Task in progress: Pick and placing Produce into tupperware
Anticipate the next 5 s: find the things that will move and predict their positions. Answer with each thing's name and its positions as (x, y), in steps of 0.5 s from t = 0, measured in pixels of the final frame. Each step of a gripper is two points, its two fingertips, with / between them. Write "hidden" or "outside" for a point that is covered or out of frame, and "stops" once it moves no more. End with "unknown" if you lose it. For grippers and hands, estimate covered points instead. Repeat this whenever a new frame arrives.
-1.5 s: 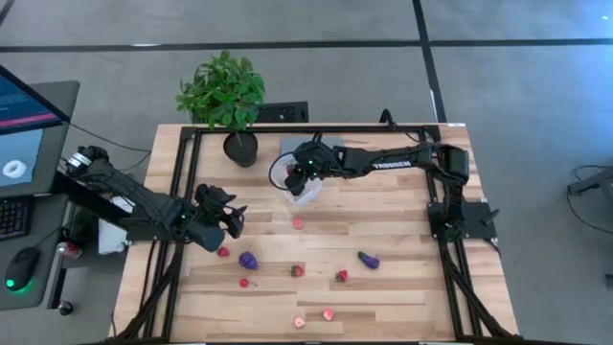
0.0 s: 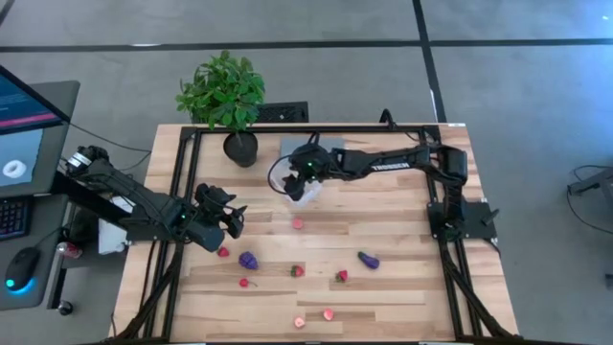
robot's right gripper: (284, 180)/(291, 169) (297, 187)/(302, 173) (328, 215)/(331, 199) (360, 245)/(364, 230) (372, 262)/(378, 248) (370, 272)/(376, 258) (367, 266)/(373, 253) (363, 263)/(369, 249) (365, 264)/(371, 250) stops

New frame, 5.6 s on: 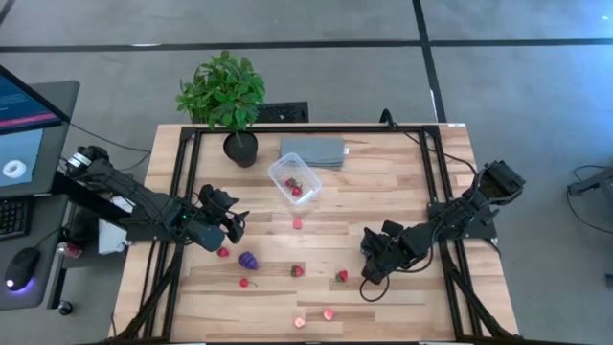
purple eggplant: hidden hidden hidden hidden hidden (331, 228) (321, 204) (310, 175) (308, 171) (306, 172) (297, 177)
robot's right gripper: (367, 258)/(372, 247) (367, 257)/(371, 248) (367, 257)/(371, 248) (364, 258)/(368, 250) (350, 253)/(354, 244) (331, 234)/(334, 225) (313, 202)/(317, 193) (306, 177)/(310, 168) (306, 175)/(310, 166) (304, 175)/(308, 166) (295, 182)/(298, 174)

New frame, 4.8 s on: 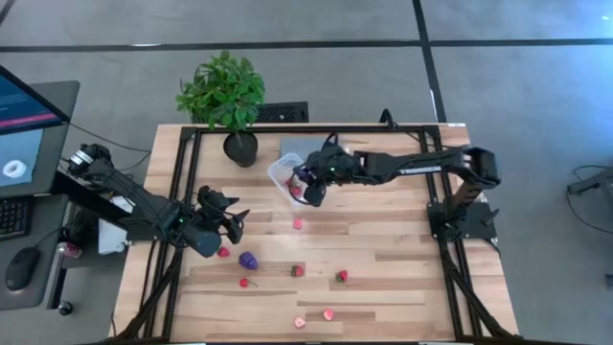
robot's left gripper: (240, 199)/(249, 210) (240, 199)/(249, 209) (240, 198)/(249, 209) (240, 197)/(249, 208) (240, 197)/(249, 208) (240, 197)/(249, 208) (240, 198)/(249, 208) (240, 198)/(249, 208) (240, 200)/(249, 210) (241, 203)/(249, 214) (243, 232)/(245, 247)
robot's right gripper: (300, 180)/(303, 171) (288, 182)/(291, 174) (290, 178)/(294, 171) (290, 178)/(294, 171) (289, 179)/(295, 169) (290, 181)/(295, 169) (305, 186)/(309, 173) (317, 203)/(320, 188) (340, 222)/(344, 208) (359, 248)/(363, 234) (365, 265)/(370, 251)

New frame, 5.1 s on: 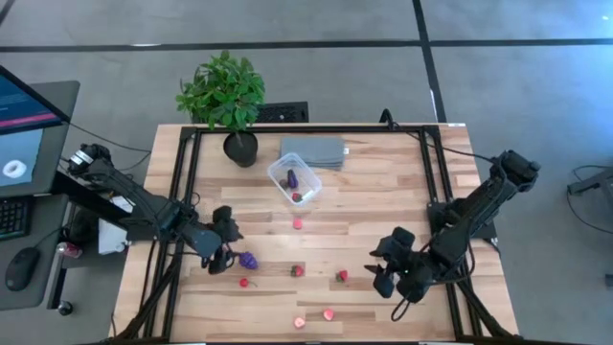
purple grape bunch: (248, 261) (248, 261) (248, 261) (248, 261) (248, 261) hidden hidden hidden hidden hidden (287, 192)
robot's left gripper: (244, 239)/(243, 254) (246, 252)/(240, 266) (252, 253)/(242, 269) (253, 250)/(241, 267) (253, 250)/(241, 267) (254, 253)/(243, 269) (251, 256)/(245, 267) (258, 254)/(251, 265) (272, 232)/(268, 245) (286, 200)/(284, 215) (288, 186)/(287, 201)

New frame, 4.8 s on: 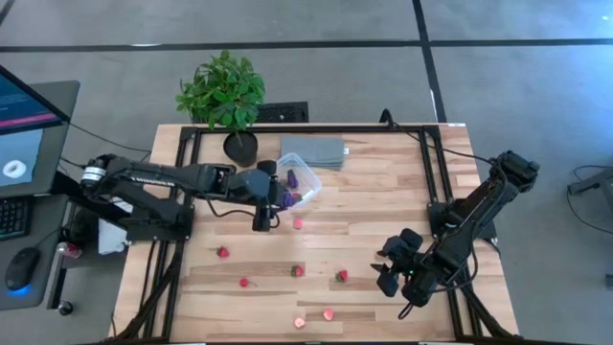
purple grape bunch: (285, 199) (289, 182) (297, 182) (297, 178) (298, 174) (298, 172) (298, 172) (297, 173) (295, 175) stops
robot's left gripper: (288, 192)/(286, 207) (290, 175)/(290, 189) (297, 177)/(297, 190) (299, 173)/(300, 185) (297, 168)/(299, 180) stops

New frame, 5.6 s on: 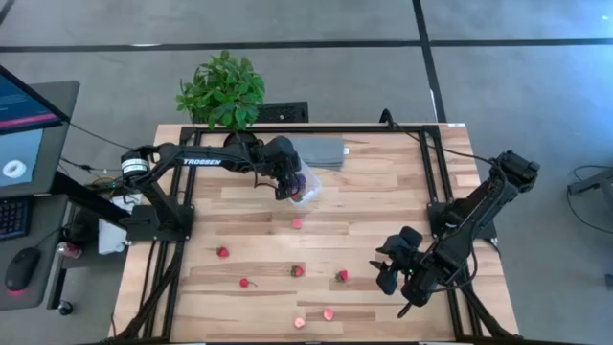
purple grape bunch: (298, 181) (305, 189) stops
robot's left gripper: (295, 169)/(297, 183) (295, 169)/(297, 184) (290, 174)/(291, 189) (285, 183)/(284, 199) (280, 191)/(278, 208) (278, 203)/(280, 219) (281, 207)/(284, 223) (286, 211)/(290, 227) (290, 214)/(293, 229) (291, 215)/(294, 230) (296, 219)/(299, 233)

